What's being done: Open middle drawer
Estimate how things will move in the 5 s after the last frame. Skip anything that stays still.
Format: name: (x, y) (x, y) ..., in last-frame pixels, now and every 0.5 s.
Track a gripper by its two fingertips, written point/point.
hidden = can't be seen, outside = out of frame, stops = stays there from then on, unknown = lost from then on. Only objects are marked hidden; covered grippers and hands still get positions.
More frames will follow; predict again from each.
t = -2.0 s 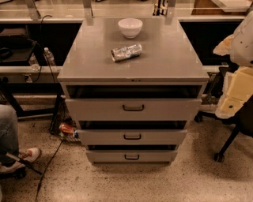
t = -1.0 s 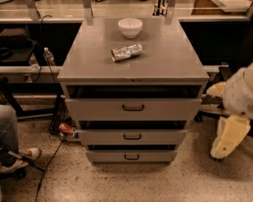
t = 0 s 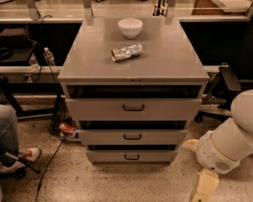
robot gripper: (183, 145)/(195, 200) (181, 147)/(194, 200) (173, 152)/(185, 200) (163, 154)/(173, 198) (160, 153)/(169, 194) (161, 152)/(170, 193) (161, 140)/(172, 181) (161, 135)/(171, 175) (161, 133)/(171, 172) (162, 130)/(170, 168) (161, 128)/(169, 165)

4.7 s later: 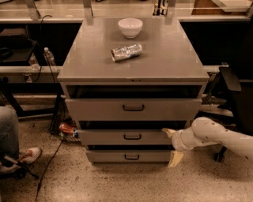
grey drawer with black handle: (132, 133) (132, 133) (132, 133) (132, 133) (132, 134) (132, 136) (132, 140) (132, 140) (132, 140) stops
robot gripper: (162, 129)/(170, 166) (160, 127)/(168, 164) (159, 126)/(166, 161) (158, 125)/(164, 160) (158, 127)/(161, 155) (159, 131)/(160, 151) (161, 140)/(161, 150) (162, 141)/(162, 150) (164, 142)/(164, 150) (165, 143)/(166, 152) (166, 145)/(166, 154)

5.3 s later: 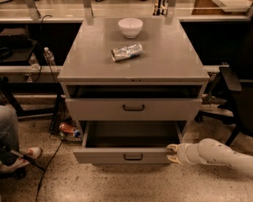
robot gripper: (167, 147)/(167, 156) (168, 150)/(167, 159) (168, 151)/(168, 160) (169, 148)/(170, 168) (170, 144)/(172, 177) (170, 142)/(173, 182) (167, 142)/(171, 183) (164, 143)/(169, 184) (161, 144)/(168, 184) (162, 149)/(166, 179) (165, 155)/(165, 168)

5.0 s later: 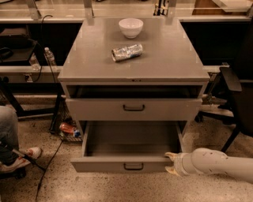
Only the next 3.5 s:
grey drawer with black handle: (133, 148) (133, 150) (133, 152) (133, 153) stops
robot gripper: (165, 155)/(165, 168) (166, 158)/(166, 172) (168, 161)/(168, 175) (170, 164)/(170, 178) (173, 166)/(172, 181) (173, 166)/(172, 181) (173, 166)/(172, 181) (184, 156)/(183, 192)

